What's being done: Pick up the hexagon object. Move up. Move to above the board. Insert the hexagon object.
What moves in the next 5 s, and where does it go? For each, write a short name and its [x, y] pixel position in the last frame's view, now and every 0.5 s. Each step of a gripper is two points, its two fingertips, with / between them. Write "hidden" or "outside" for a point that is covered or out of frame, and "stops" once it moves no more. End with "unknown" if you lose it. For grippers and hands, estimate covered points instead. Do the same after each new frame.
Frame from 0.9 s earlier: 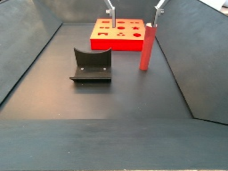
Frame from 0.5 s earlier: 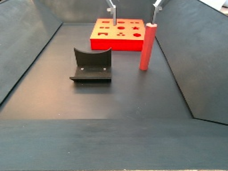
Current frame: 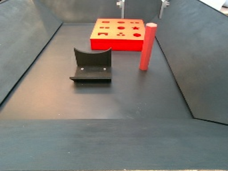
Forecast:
red hexagonal peg: [148, 46] [148, 46] [148, 46] [148, 46] [148, 46] [149, 45] [150, 37] [155, 22] [161, 4] [149, 2] hidden
gripper: [125, 17]/[156, 18] [136, 24]/[165, 26] [138, 29]/[166, 31] [137, 38]/[164, 40] [143, 38]/[155, 39] [144, 38]/[156, 39] [144, 30]/[157, 31] [149, 14]/[163, 15] outside outside outside

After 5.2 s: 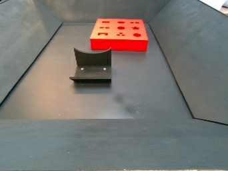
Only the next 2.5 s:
red hexagonal peg: hidden hidden [134, 3] [134, 6] [138, 11] [140, 14]
gripper: outside outside outside outside/[139, 0] [134, 5]/[144, 6] [136, 6]/[146, 7]

